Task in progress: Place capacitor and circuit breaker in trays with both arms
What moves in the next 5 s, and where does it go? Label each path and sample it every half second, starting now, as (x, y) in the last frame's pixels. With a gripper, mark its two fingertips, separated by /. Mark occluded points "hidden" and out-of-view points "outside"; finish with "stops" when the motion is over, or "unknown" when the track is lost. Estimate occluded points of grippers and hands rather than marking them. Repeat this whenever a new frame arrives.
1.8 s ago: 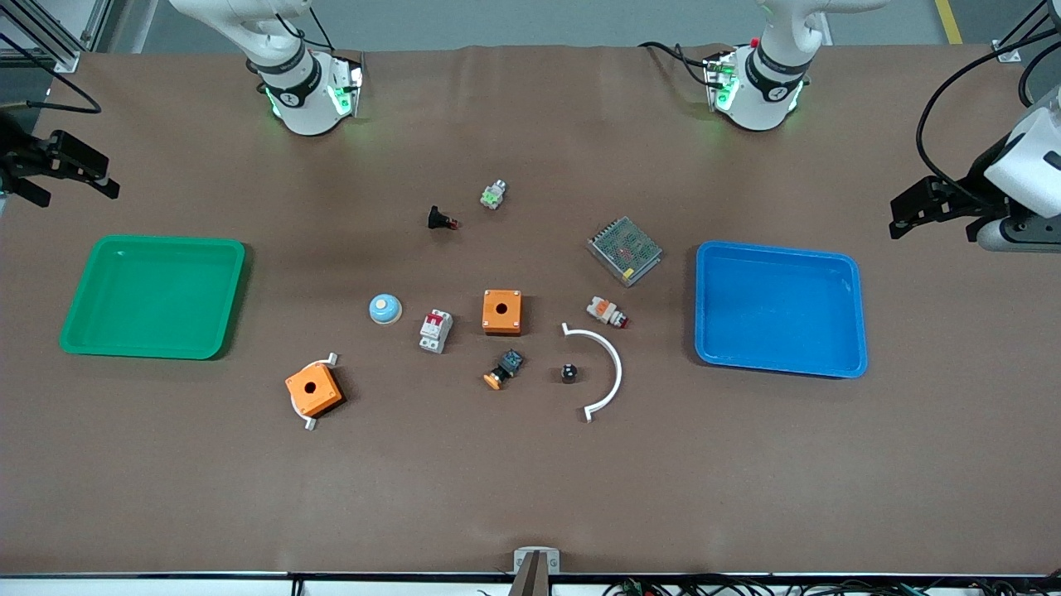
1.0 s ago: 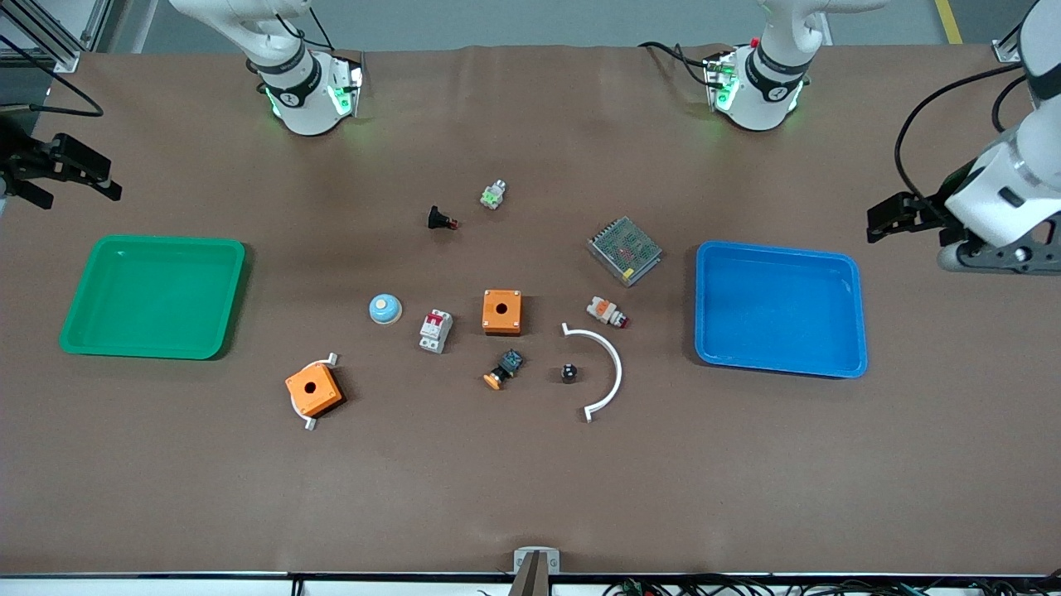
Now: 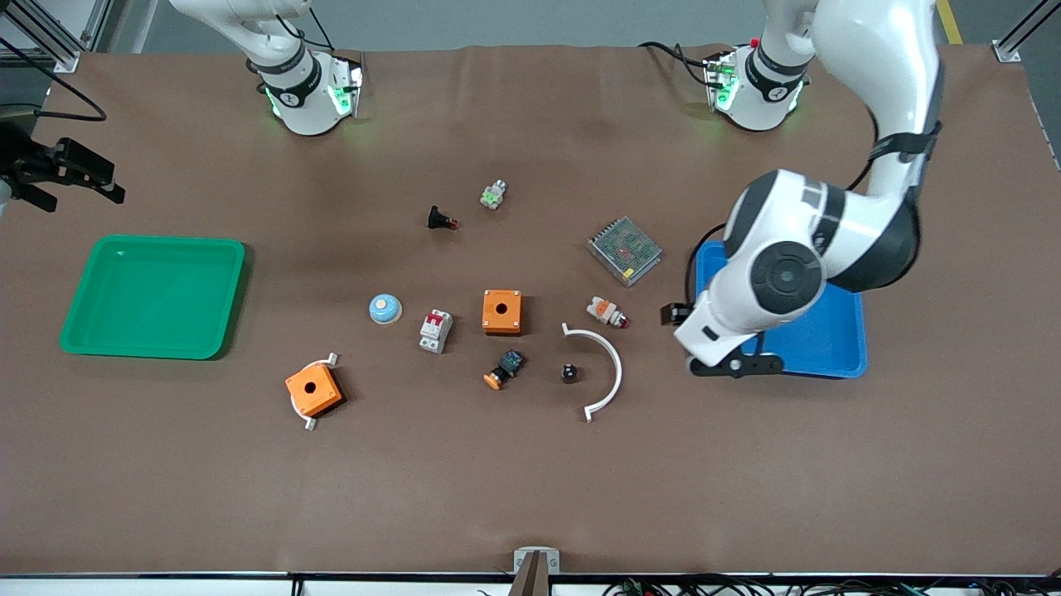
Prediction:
white and red circuit breaker: (434, 331) (434, 331) (434, 331) (434, 331) (434, 331) (434, 331) (434, 331) (434, 333) (434, 334) (432, 337) (409, 339)
robot's left gripper: (675, 320)/(728, 318) (594, 363)/(642, 353) (548, 379)/(592, 369) (540, 382)/(581, 373) (542, 380)/(579, 374) (549, 381)/(577, 377) (555, 381)/(570, 379) (566, 390)/(582, 388) (647, 386)/(664, 382) (737, 361)/(755, 357) (758, 333)/(774, 330)
robot's right gripper: (59, 206)/(122, 198) (61, 207)/(124, 198) (66, 209)/(128, 202) (155, 271)/(212, 266) (244, 316)/(296, 316) (331, 323)/(377, 330) (391, 318)/(434, 328) (406, 325)/(445, 336) (420, 328)/(453, 335) (426, 333)/(444, 337) (407, 335)/(427, 340)

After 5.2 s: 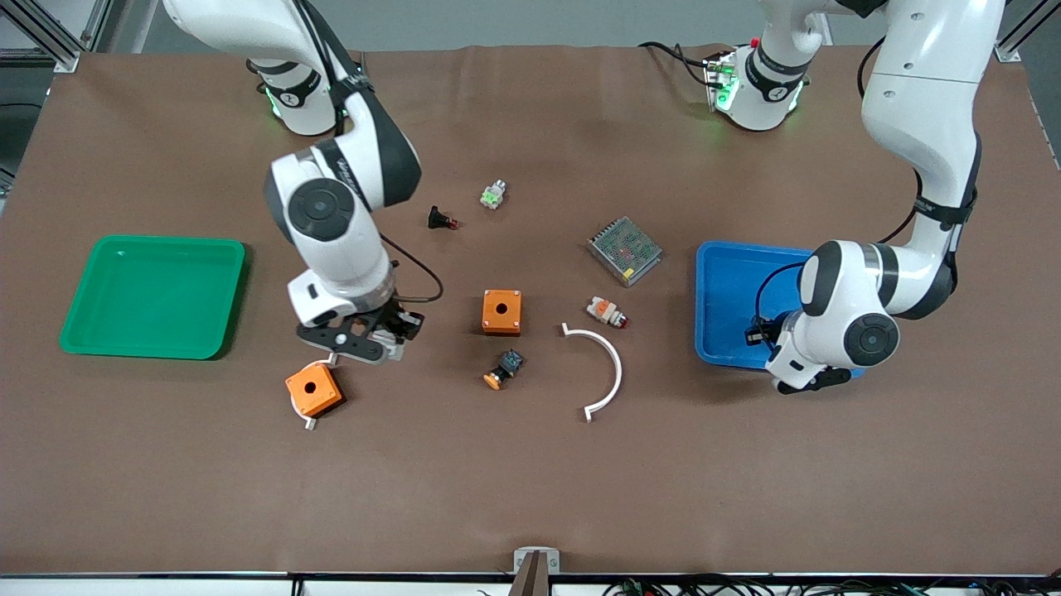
white and red circuit breaker: (390, 339) (288, 325) (187, 310) (102, 298) (106, 296) (129, 291) (153, 291) (166, 295) (177, 297) stops
robot's left gripper: (755, 330)/(770, 326) (746, 329)/(771, 324) (746, 346)/(790, 337) (812, 354)/(864, 344) (888, 337)/(945, 327) (875, 305)/(939, 300) (857, 277)/(924, 276) (861, 262)/(928, 259) (876, 249)/(946, 246) (889, 241)/(960, 237) (897, 231)/(969, 229)
robot's right gripper: (379, 332)/(399, 338) (278, 324)/(303, 327) (134, 297)/(163, 296) (80, 299)/(108, 296) (80, 308)/(105, 303) (114, 292)/(135, 287) (138, 290)/(157, 286) (153, 296)/(172, 293) (173, 301)/(191, 297) (158, 302)/(195, 289) (122, 308)/(159, 292)

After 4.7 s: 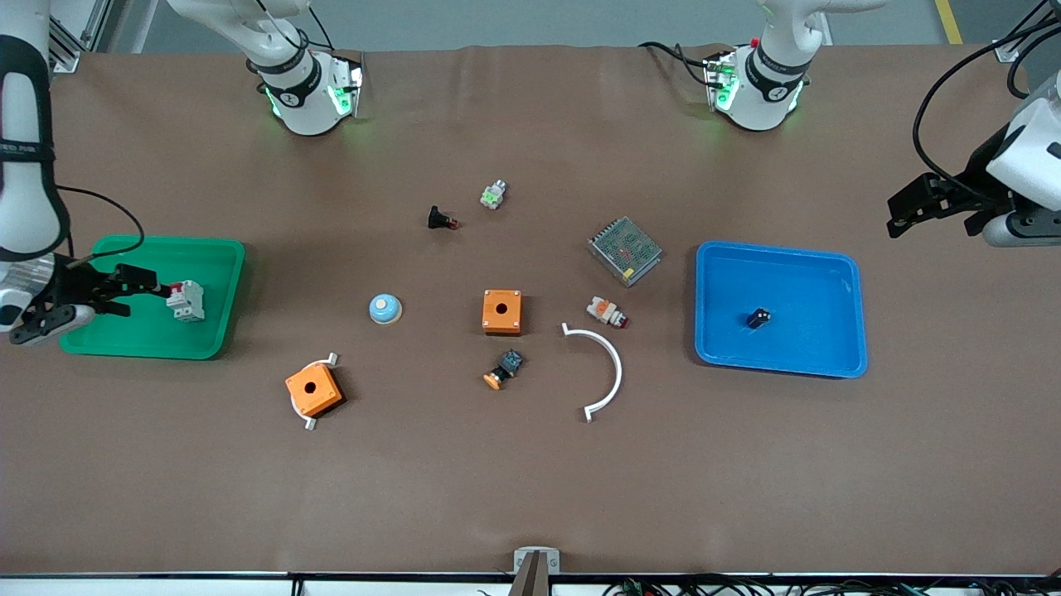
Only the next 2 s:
robot's right gripper: (130, 310)/(167, 293) (122, 302)/(160, 288) (141, 269)/(193, 264) (116, 256)/(180, 254) (89, 239)/(155, 236)

